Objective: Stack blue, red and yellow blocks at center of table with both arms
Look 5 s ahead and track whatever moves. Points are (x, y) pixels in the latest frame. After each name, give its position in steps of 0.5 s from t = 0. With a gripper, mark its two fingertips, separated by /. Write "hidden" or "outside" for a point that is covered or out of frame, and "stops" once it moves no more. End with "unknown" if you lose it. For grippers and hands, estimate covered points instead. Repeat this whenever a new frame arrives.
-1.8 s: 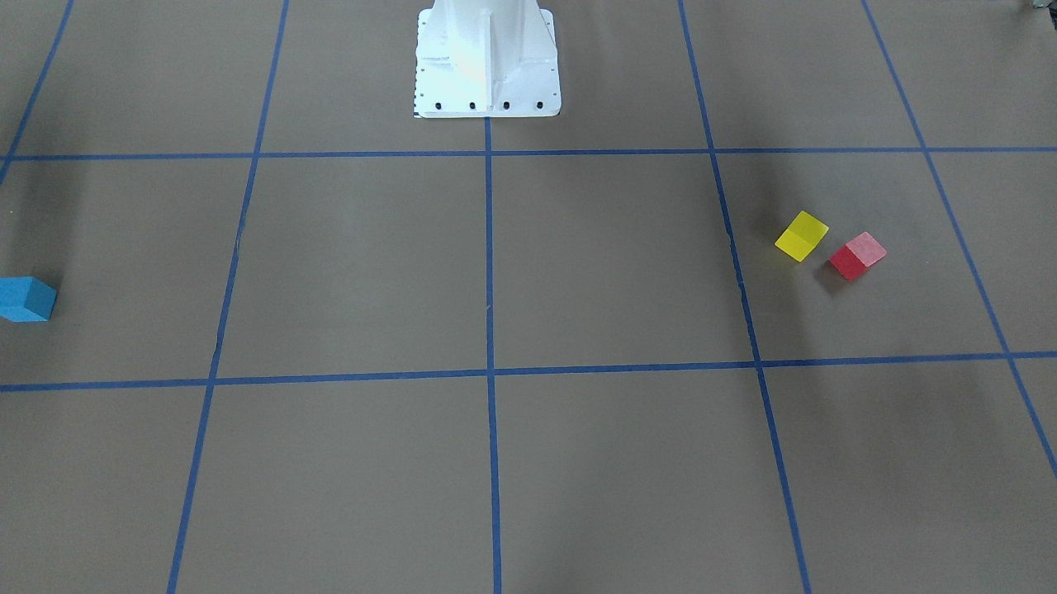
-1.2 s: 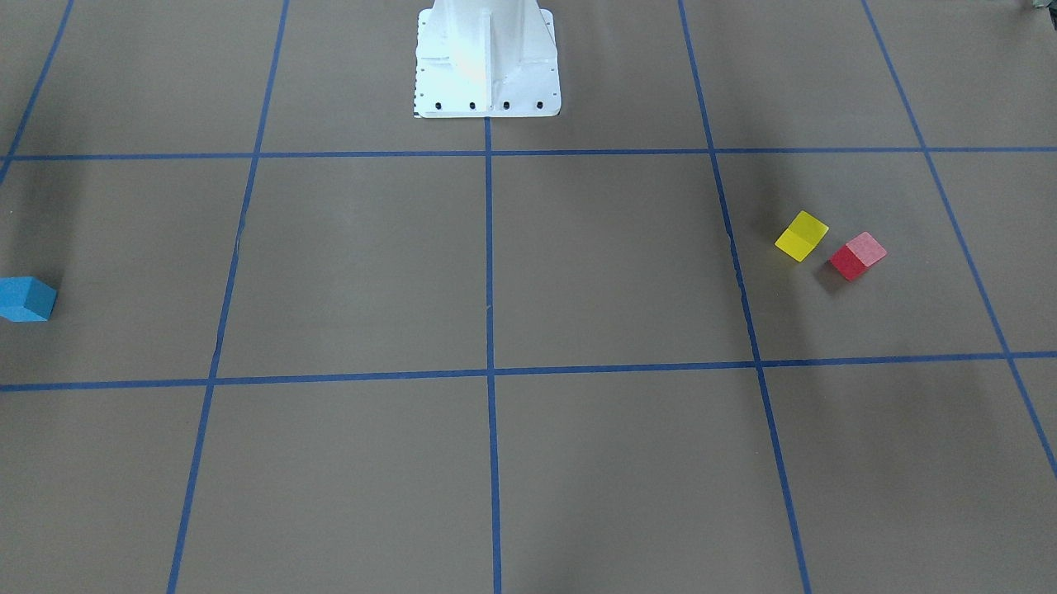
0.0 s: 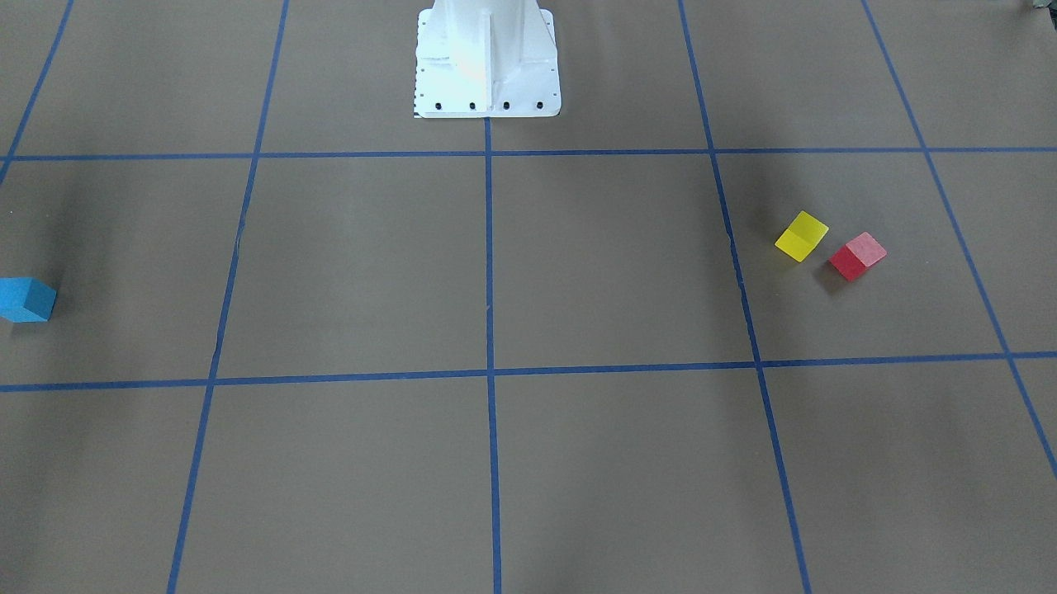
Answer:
blue block: (26, 299) (26, 299) (26, 299) (28, 299) (30, 299) (33, 300) (40, 292) (161, 280) (315, 281) (458, 286) (475, 293)
robot's right gripper: outside (15, 333)/outside (33, 331)/outside (38, 319)/outside (44, 299)/outside (50, 291)/(7, 295) (57, 283)/(19, 287) (169, 266)/(126, 272) (366, 254)/(326, 256) (482, 279)/(447, 279) (500, 287)/(466, 287)

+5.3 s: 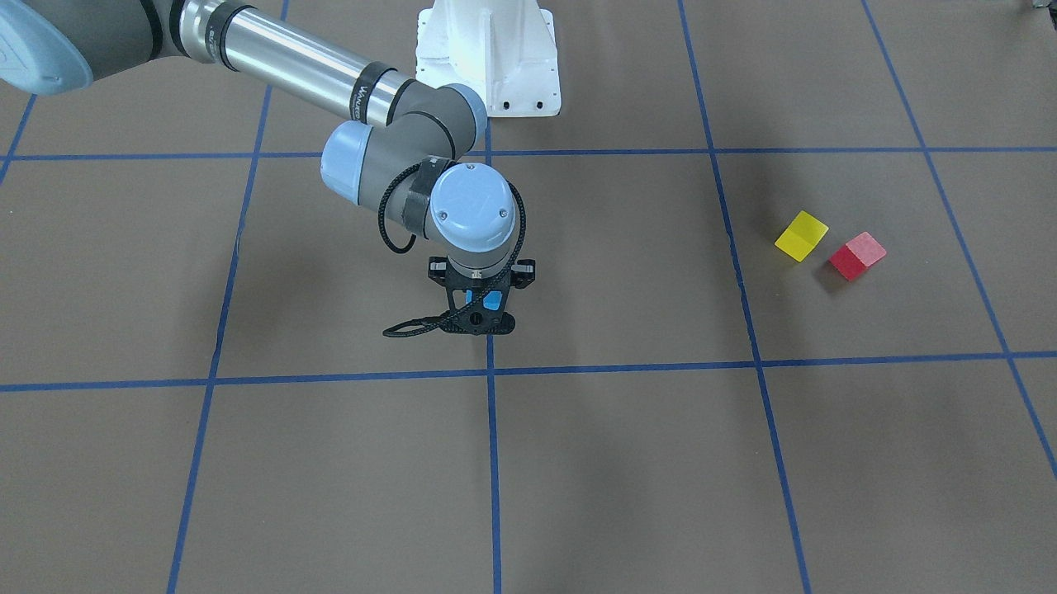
red block: (857, 256) (857, 256) (857, 256) (857, 256) (857, 256) (857, 256) (857, 256) (857, 256) (859, 255) (862, 254) (777, 251)
robot's left gripper: outside outside outside (1049, 243)/(994, 248) (980, 252)/(937, 271) (921, 250)/(880, 271) (901, 245)/(859, 265) (894, 245)/(851, 264) (881, 244)/(839, 262) (872, 248)/(842, 261) (869, 244)/(841, 253)
robot's right gripper: (500, 288)/(467, 288) (506, 287)/(469, 287) (519, 287)/(459, 286) (440, 316)/(373, 313) (297, 339)/(224, 346) (224, 338)/(149, 350) (217, 339)/(140, 351) (212, 341)/(136, 351) stops

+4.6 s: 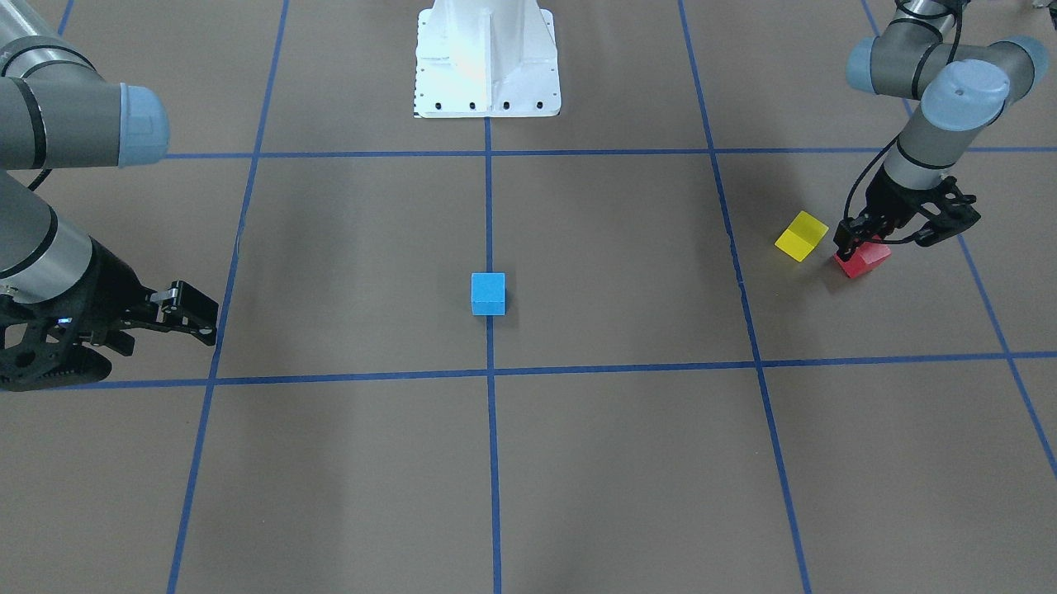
red block: (862, 254) (762, 251) (661, 247) (570, 253) (515, 268) (500, 281) (490, 288) stops
robot's left gripper: (871, 249)/(844, 260) (867, 243)/(838, 251) (730, 247)/(695, 250) (566, 250)/(528, 249) (518, 272)/(481, 268) (521, 282)/(484, 278) (510, 289)/(475, 286) (505, 284)/(469, 283) (506, 283)/(471, 282) (506, 283)/(469, 282) (514, 276)/(453, 273)
robot's right gripper: (211, 339)/(134, 349) (205, 334)/(129, 344) (192, 323)/(116, 333) (106, 318)/(28, 327) outside outside outside stops

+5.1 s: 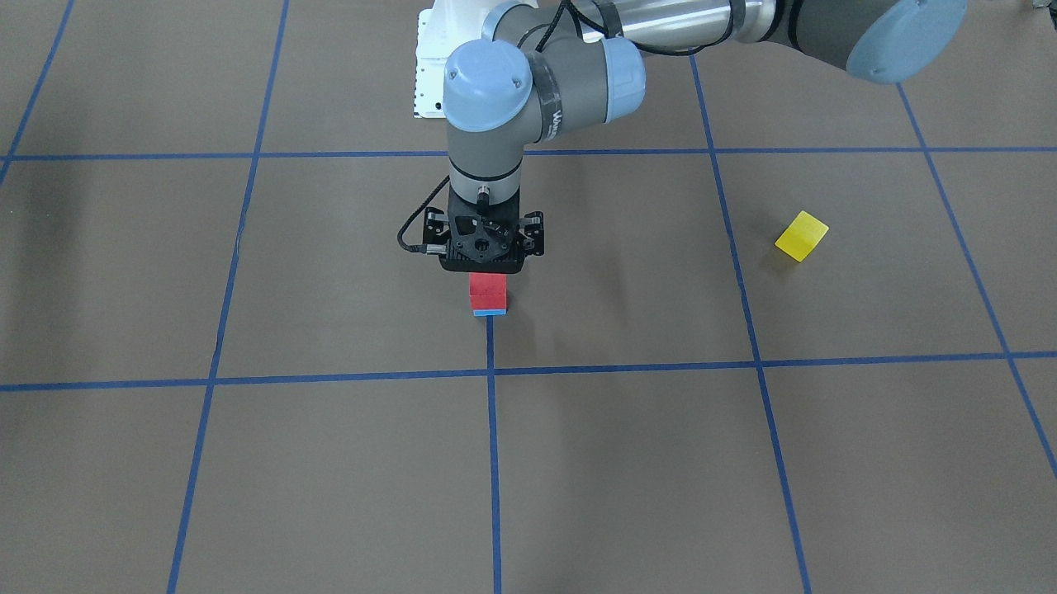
yellow block: (801, 236) (801, 236) (801, 236) (801, 236) (801, 236) (801, 236) (801, 236) (801, 237) (794, 232) (779, 222) (765, 212)
robot's left gripper: (517, 268)/(453, 265) (656, 214)/(589, 207) (816, 169)/(752, 172) (831, 202)/(770, 188) (834, 217)/(778, 193) (839, 235)/(784, 210) (843, 246)/(790, 223) (843, 250)/(790, 227) (839, 253)/(787, 230) (822, 247)/(790, 233) (797, 220)/(764, 207)

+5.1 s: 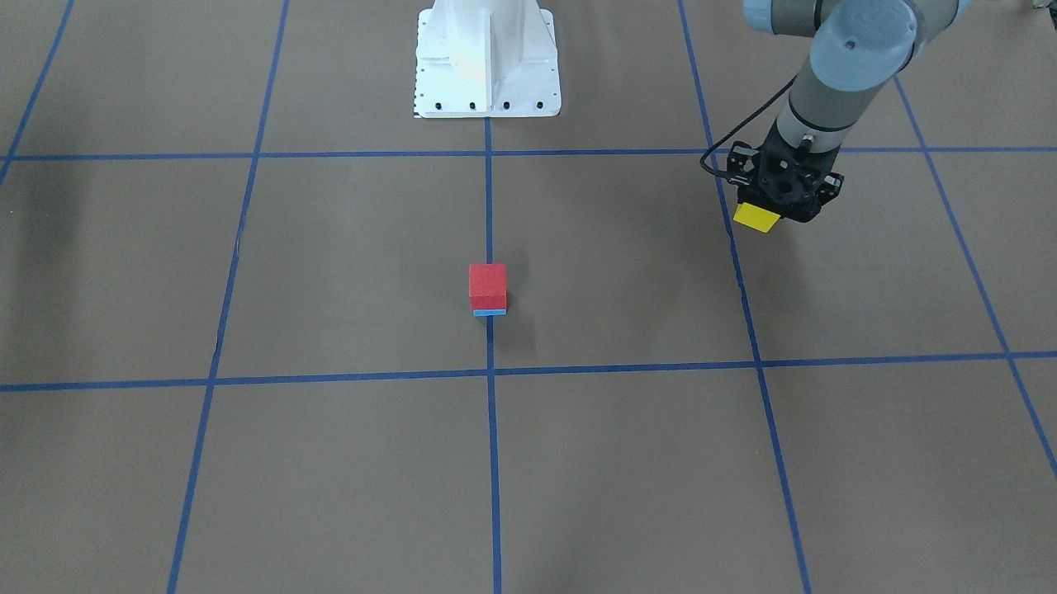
yellow block: (761, 210) (686, 203) (611, 198) (557, 230) (503, 262) (494, 271) stops
robot's left gripper: (782, 215)/(747, 202) (685, 201)/(643, 193) (584, 237)/(540, 233) (525, 263)/(484, 262) (515, 263)/(475, 262) (514, 268)/(475, 267) (512, 273)/(473, 271) (512, 274)/(472, 273) (521, 267)/(454, 264) (643, 205)/(570, 196) (962, 199)/(880, 189)

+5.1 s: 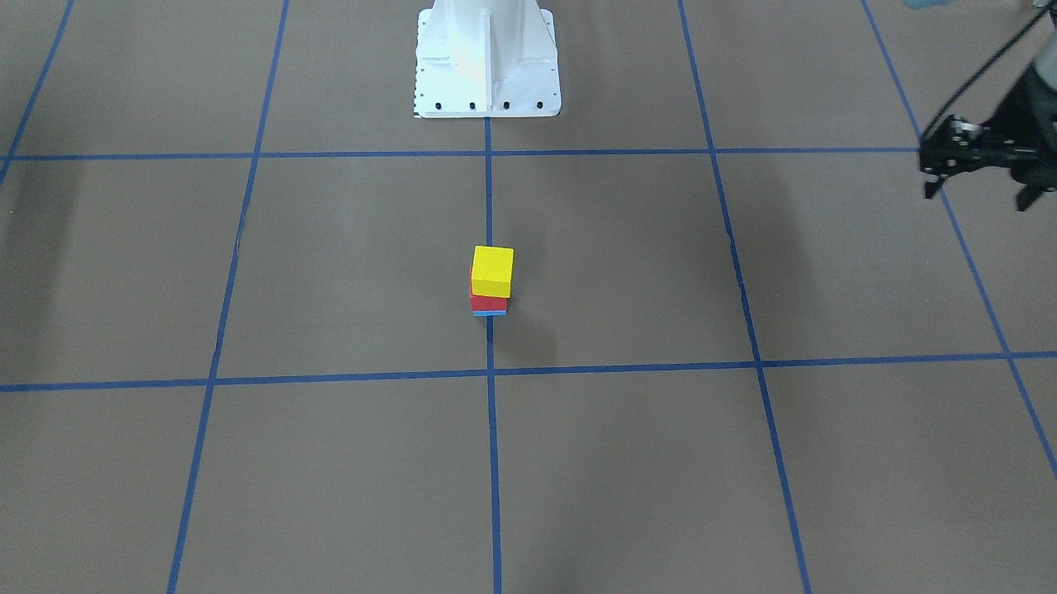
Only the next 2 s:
robot's left gripper: (1044, 207)/(957, 196) outside outside outside outside

